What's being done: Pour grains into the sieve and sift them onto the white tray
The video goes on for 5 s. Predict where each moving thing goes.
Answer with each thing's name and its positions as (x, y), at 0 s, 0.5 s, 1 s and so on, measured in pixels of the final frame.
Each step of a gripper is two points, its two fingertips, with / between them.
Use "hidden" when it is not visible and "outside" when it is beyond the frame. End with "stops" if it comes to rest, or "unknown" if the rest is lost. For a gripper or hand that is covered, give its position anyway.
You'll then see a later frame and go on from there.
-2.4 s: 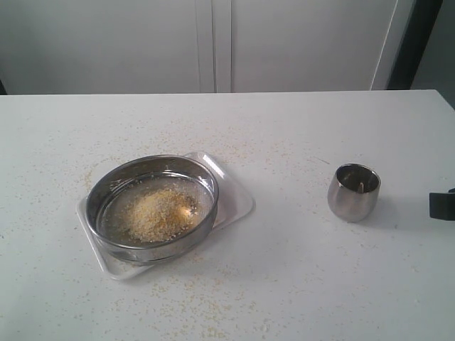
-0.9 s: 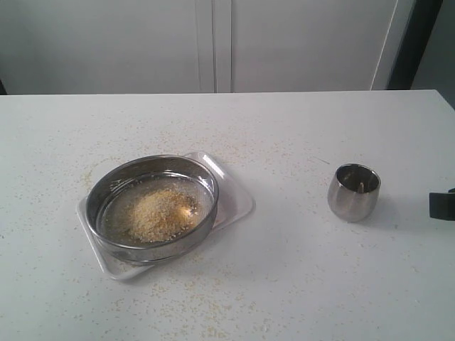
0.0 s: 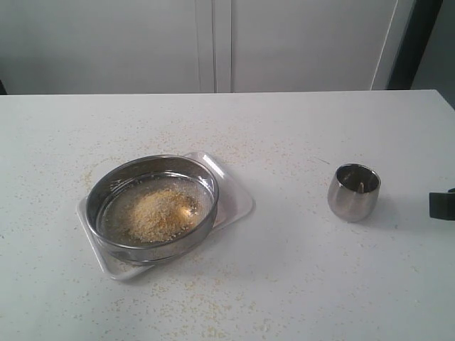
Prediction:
round metal sieve: (152, 208) (152, 208) (152, 208) (152, 208) (152, 208) (152, 208) (152, 208) (152, 208) (153, 210) (151, 209) (136, 198)
robot's left gripper: outside outside outside (36, 189)/(39, 189) (86, 176)/(89, 176) (80, 186)/(102, 184) (86, 197)/(108, 195) (91, 209)/(112, 207) (99, 207)/(109, 206) (100, 202)/(107, 201) (84, 196)/(91, 195)

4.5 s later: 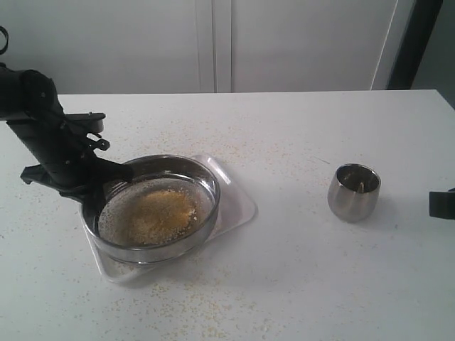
round metal sieve: (151, 209) (136, 198) (138, 198) (143, 193) (147, 189) (150, 187) (158, 184) (143, 187) (145, 178) (157, 171) (167, 170)
robot's left gripper: (100, 202)/(107, 201) (84, 196)/(91, 195) (86, 196)/(92, 195) (103, 186)/(109, 185) (103, 189)/(110, 189) (74, 178)/(81, 176) (81, 193)/(88, 191) (102, 189)/(108, 186) (113, 178)/(119, 176) (120, 179)/(127, 177) (102, 182)/(108, 180)

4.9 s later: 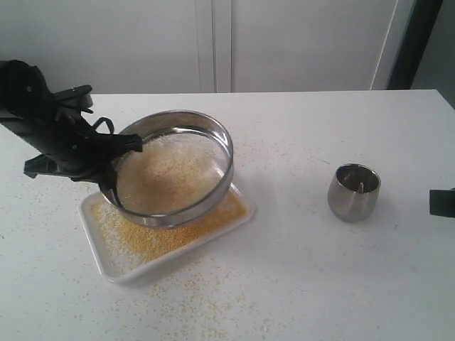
round metal sieve: (168, 169) (160, 175) (142, 176) (138, 174) (149, 172) (161, 170) (142, 176) (164, 179) (171, 186) (140, 178) (173, 192)
robot's left gripper: (110, 177)/(116, 174) (106, 185)/(113, 183) (93, 185)/(100, 182) (83, 193)/(90, 190) (89, 190)/(95, 187) (100, 182)/(107, 179) (103, 190)/(110, 187) (83, 195)/(90, 192) (76, 195)/(82, 192) (96, 191)/(102, 188) (106, 197)/(113, 194)

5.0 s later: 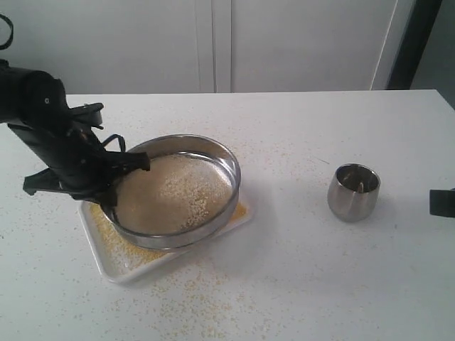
round metal sieve: (173, 192) (177, 195) (179, 193) (176, 186) (167, 187) (158, 188) (161, 192) (165, 201) (145, 196) (149, 202) (151, 193)
robot's left gripper: (106, 197)/(113, 194) (87, 198)/(94, 195) (91, 193)/(98, 190) (83, 195)/(90, 192) (98, 198)/(104, 196) (66, 201)/(73, 199) (92, 194)/(98, 191) (92, 194)/(99, 191) (101, 198)/(108, 196) (90, 208)/(97, 206) (88, 204)/(95, 201)

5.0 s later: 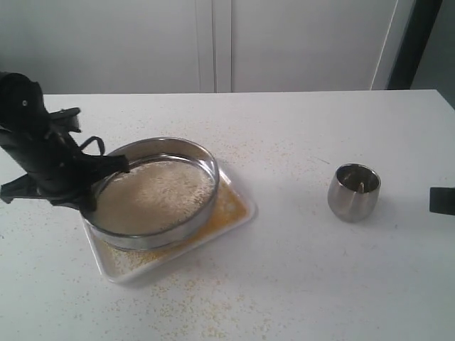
round metal sieve: (151, 193) (141, 195) (150, 194) (151, 187) (175, 200) (151, 186) (140, 183) (134, 183) (137, 188) (144, 194) (146, 199)
robot's left gripper: (88, 204)/(95, 201) (84, 210)/(91, 207) (84, 201)/(92, 198) (93, 198)/(100, 195) (110, 200)/(117, 197) (86, 190)/(94, 188) (78, 188)/(85, 186) (80, 192)/(88, 190) (87, 196)/(94, 194) (105, 198)/(112, 196) (79, 204)/(87, 202)

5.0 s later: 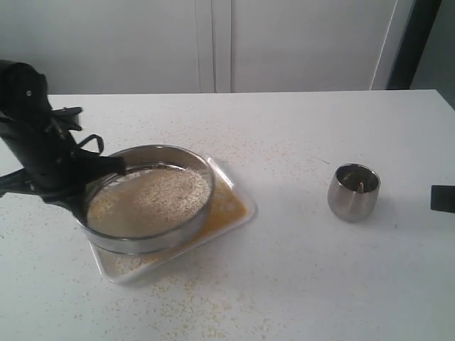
round metal sieve: (146, 199) (144, 195) (167, 205) (216, 224) (270, 248) (287, 267) (290, 269) stops
robot's left gripper: (79, 204)/(87, 202) (69, 203)/(76, 200) (90, 203)/(97, 201) (158, 196)/(164, 196) (229, 220)/(236, 222) (233, 237)/(239, 238) (235, 231)/(241, 233) (235, 230)/(241, 232) (228, 223)/(254, 231) (229, 211)/(257, 218) (232, 202)/(242, 205)

